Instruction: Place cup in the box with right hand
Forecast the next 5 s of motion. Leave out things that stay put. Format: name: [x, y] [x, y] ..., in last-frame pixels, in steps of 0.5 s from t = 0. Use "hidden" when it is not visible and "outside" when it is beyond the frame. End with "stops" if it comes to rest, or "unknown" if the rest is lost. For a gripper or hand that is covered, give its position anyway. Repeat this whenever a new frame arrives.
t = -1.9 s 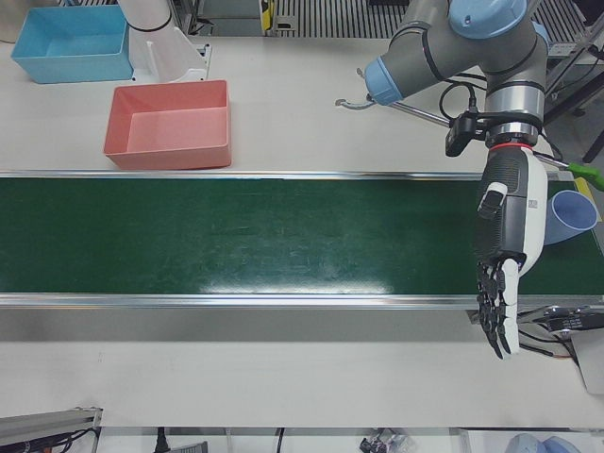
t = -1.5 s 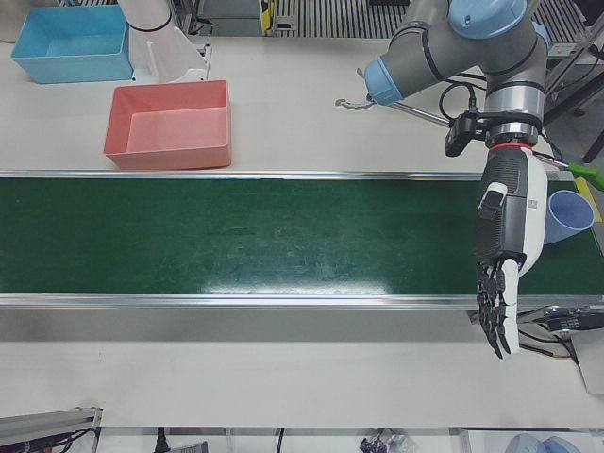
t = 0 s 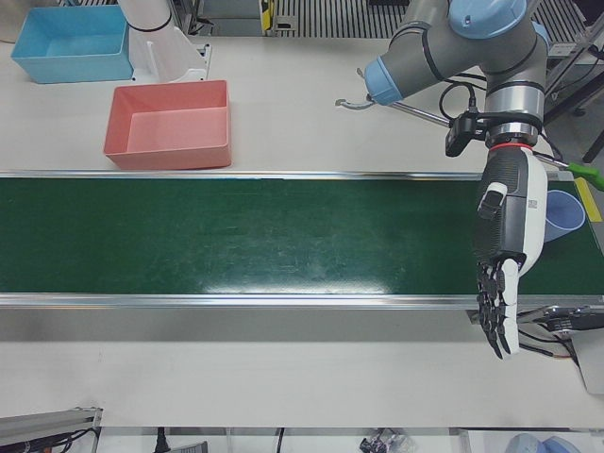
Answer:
blue plastic cup: [552, 218] [549, 218] [545, 218] [542, 218] [539, 218] [536, 218] [532, 218] [530, 218] [527, 218] [524, 218] [521, 218]

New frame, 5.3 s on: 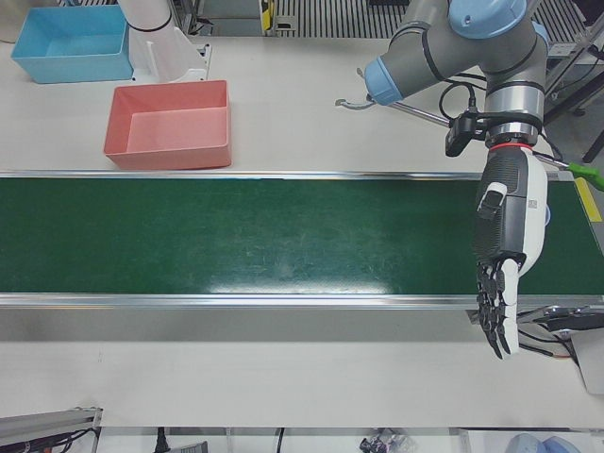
blue plastic cup: [519, 218] hidden hidden hidden hidden hidden [500, 217] [497, 217] [494, 217] [491, 217] [488, 217]

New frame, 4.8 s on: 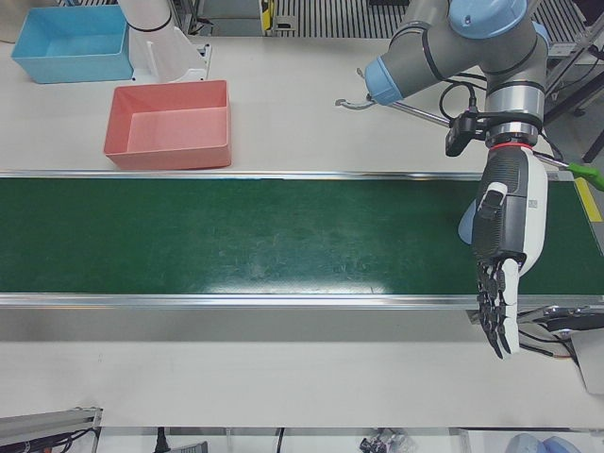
blue plastic cup: [489, 217] [486, 217] [483, 217] [480, 217] [477, 217] [474, 217] [472, 217] [469, 217] [466, 217] [464, 217] [461, 217]

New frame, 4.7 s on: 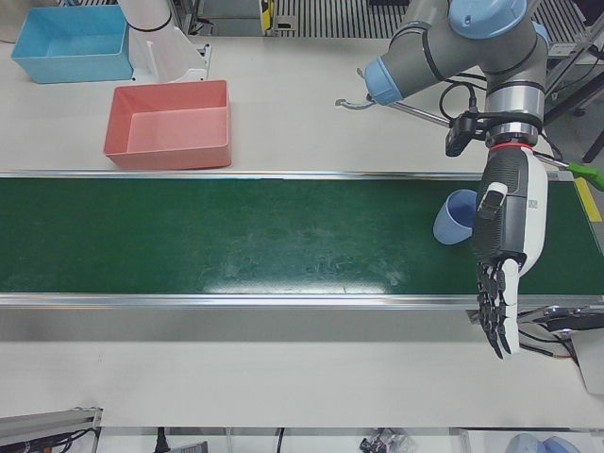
blue plastic cup: [462, 217] [459, 217] [456, 217] [453, 217] [450, 217] [447, 217] [444, 217] [441, 216] [438, 216] [436, 216] [433, 216]

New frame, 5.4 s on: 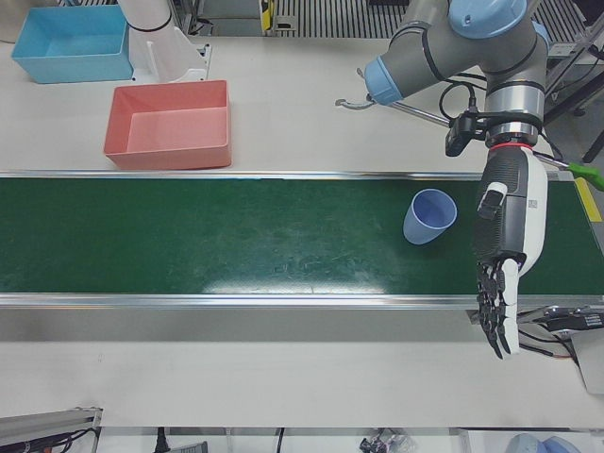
blue plastic cup: [430, 216] [427, 216] [424, 216] [422, 216] [418, 216] [415, 216] [413, 216] [409, 216] [406, 216] [403, 216] [400, 216]

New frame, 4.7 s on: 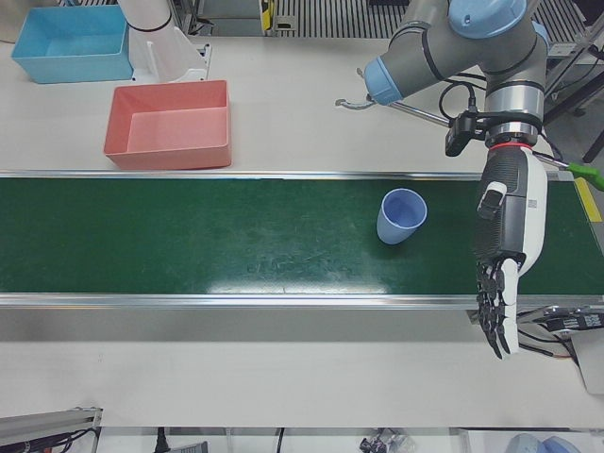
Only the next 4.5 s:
blue plastic cup: [402, 216] [399, 216] [395, 216] [392, 216] [390, 216] [386, 216] [383, 216] [381, 216] [378, 216] [374, 216]

